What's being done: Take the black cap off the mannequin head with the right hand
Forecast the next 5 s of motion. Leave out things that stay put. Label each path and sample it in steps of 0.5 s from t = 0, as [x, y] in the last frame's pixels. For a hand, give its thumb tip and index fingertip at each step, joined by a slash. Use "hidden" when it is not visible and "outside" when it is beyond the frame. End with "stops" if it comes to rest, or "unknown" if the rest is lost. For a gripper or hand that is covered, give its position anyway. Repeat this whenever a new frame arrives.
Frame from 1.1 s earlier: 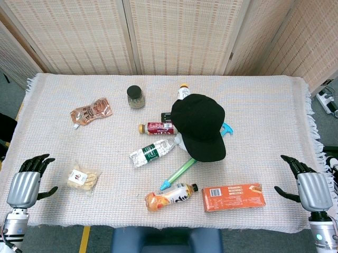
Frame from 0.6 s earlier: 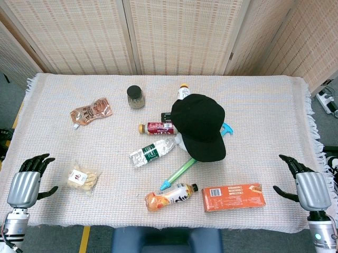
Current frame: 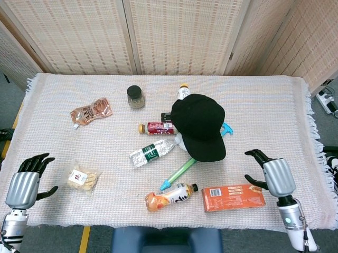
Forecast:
black cap: [200, 126] [200, 126] [200, 125] [203, 117] [207, 103] [214, 92] [230, 95] [249, 114] [251, 124] stops
left robot hand: [58, 187]/[55, 159] [55, 188]/[52, 159] [55, 189]/[52, 160] [57, 190]/[53, 160] [59, 190]/[55, 159] [61, 191]/[57, 159] [61, 192]/[58, 160] [63, 193]/[60, 161] [63, 194]/[61, 161] [62, 194]/[59, 161] [59, 192]/[56, 159]
right robot hand: [245, 176]/[245, 153] [220, 166]/[221, 146] [219, 157]/[219, 144] [228, 142]/[227, 135] [238, 118]/[236, 112] [240, 101]/[239, 92] [250, 103]/[249, 92] [268, 123]/[265, 112] [262, 139]/[259, 120] [252, 154]/[252, 121] [263, 179]/[271, 143]

